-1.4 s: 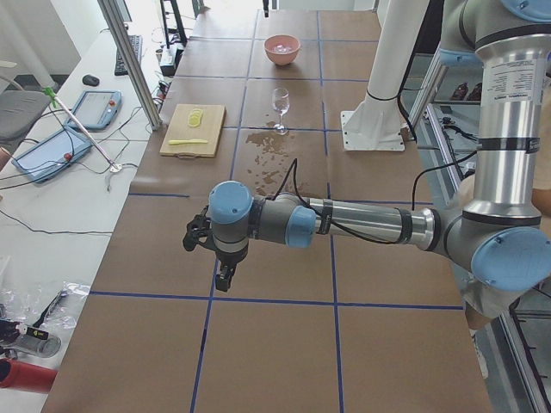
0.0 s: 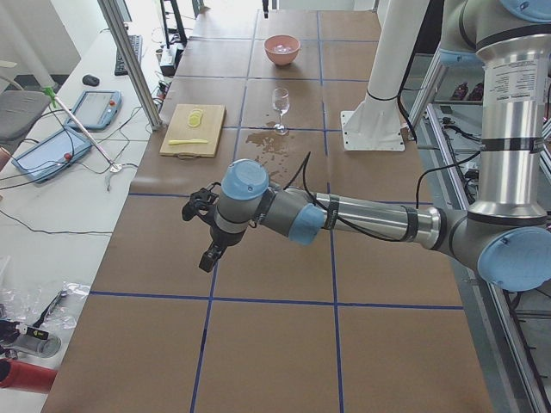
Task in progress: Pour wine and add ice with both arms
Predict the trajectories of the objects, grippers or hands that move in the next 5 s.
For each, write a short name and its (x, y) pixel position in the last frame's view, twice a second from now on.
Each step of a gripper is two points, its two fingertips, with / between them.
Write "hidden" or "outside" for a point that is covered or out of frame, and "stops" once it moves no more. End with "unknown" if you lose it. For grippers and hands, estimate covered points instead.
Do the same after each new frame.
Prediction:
robot's left gripper: (209, 266)/(227, 242) (227, 239)/(244, 216) (257, 222)/(268, 200) (273, 209)/(285, 189) (279, 207)/(290, 189) (289, 205)/(298, 186) (295, 210)/(302, 191) (297, 217)/(304, 198) (295, 219)/(301, 200) (294, 219)/(299, 201) (292, 217)/(296, 201)

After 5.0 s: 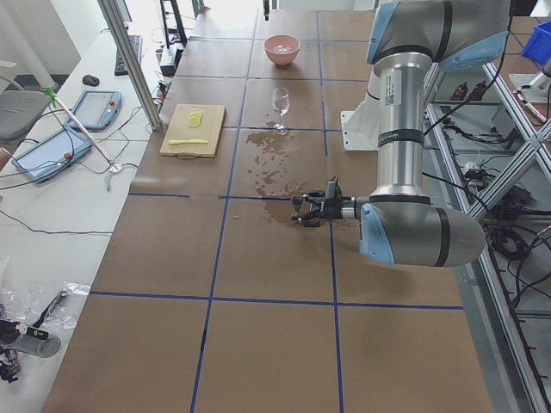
steel jigger: (297, 209) (297, 209) (297, 209) (297, 209) (297, 209) (297, 209) (297, 209) (297, 209) (297, 209) (296, 201) (294, 184)
robot's left gripper: (292, 217)/(296, 201) (291, 219)/(295, 203) (292, 220)/(296, 205) (293, 219)/(297, 206) (295, 218)/(298, 207) (295, 216)/(297, 208) (295, 216)/(297, 207) (295, 216)/(297, 208) (294, 213)/(296, 208) (294, 213)/(295, 208) (293, 203)/(295, 199)

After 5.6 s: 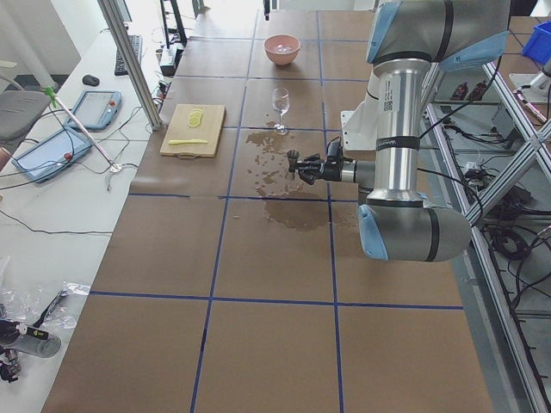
steel jigger: (293, 164) (288, 130) (284, 115) (279, 103) (277, 98) (275, 92) (273, 87) (274, 86) (274, 84) (274, 86) (271, 101)
robot's left gripper: (289, 168)/(291, 164) (286, 134)/(288, 131) (279, 119)/(280, 118) (277, 105)/(278, 105) (277, 97)/(278, 98) (274, 93)/(275, 95) (272, 88)/(273, 91) (269, 86)/(270, 90) (269, 85)/(270, 90) (269, 84)/(270, 89) (267, 99)/(267, 103)

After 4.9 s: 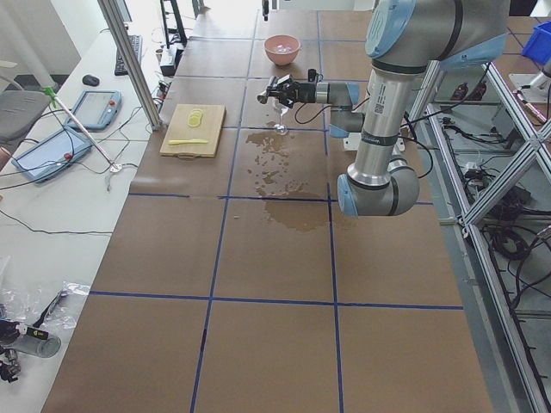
steel jigger: (272, 91) (269, 126) (274, 149) (284, 163) (294, 178) (299, 189) (301, 200) (302, 210) (302, 219) (302, 223) (303, 224)
robot's left gripper: (267, 91)/(268, 95) (267, 125)/(267, 129) (267, 163)/(267, 166) (275, 182)/(276, 182) (291, 185)/(293, 182) (297, 188)/(299, 184) (300, 200)/(302, 197) (298, 215)/(301, 212) (299, 224)/(302, 221) (301, 226)/(303, 222) (301, 229)/(304, 225)

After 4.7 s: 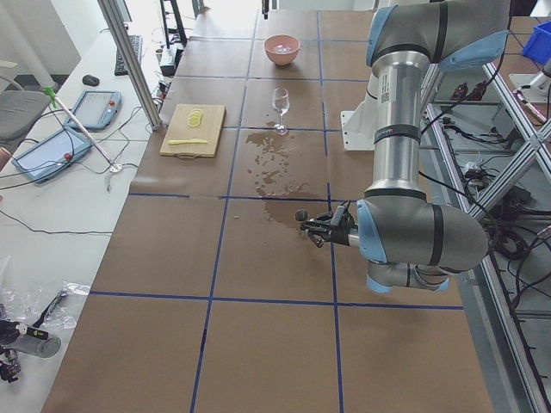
robot's left gripper: (301, 227)/(303, 223) (302, 230)/(304, 225) (302, 230)/(306, 224) (302, 236)/(313, 218) (307, 239)/(321, 221) (303, 252)/(319, 235) (282, 265)/(296, 246) (239, 262)/(256, 247) (212, 273)/(230, 254) (212, 266)/(222, 241) (226, 247)/(230, 221)

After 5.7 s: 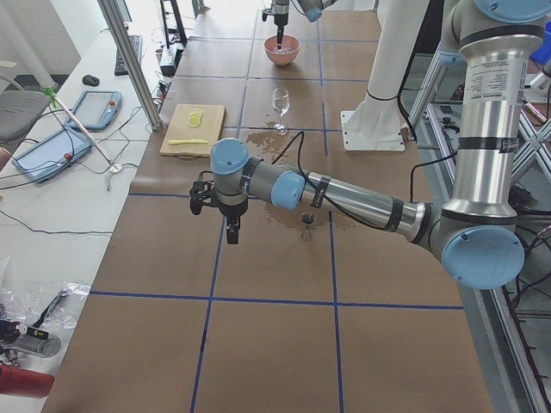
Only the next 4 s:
ice cube: (280, 49) (277, 48) (274, 47) (274, 60) (277, 76) (281, 87) (281, 100) (281, 107) (281, 107)
robot's left gripper: (234, 241)/(237, 215) (235, 240)/(238, 213) (237, 241)/(239, 214) (237, 241)/(240, 215) (237, 241)/(240, 214) (238, 241)/(240, 215) (237, 243)/(240, 217) (233, 272)/(243, 244) (232, 294)/(242, 264)
robot's right gripper: (281, 51)/(282, 44) (281, 53)/(282, 49) (278, 50)/(278, 48) (271, 59)/(273, 58) (278, 81)/(281, 80) (281, 88)/(283, 87) (278, 87)/(284, 84) (266, 66)/(271, 61) (259, 30)/(261, 24)

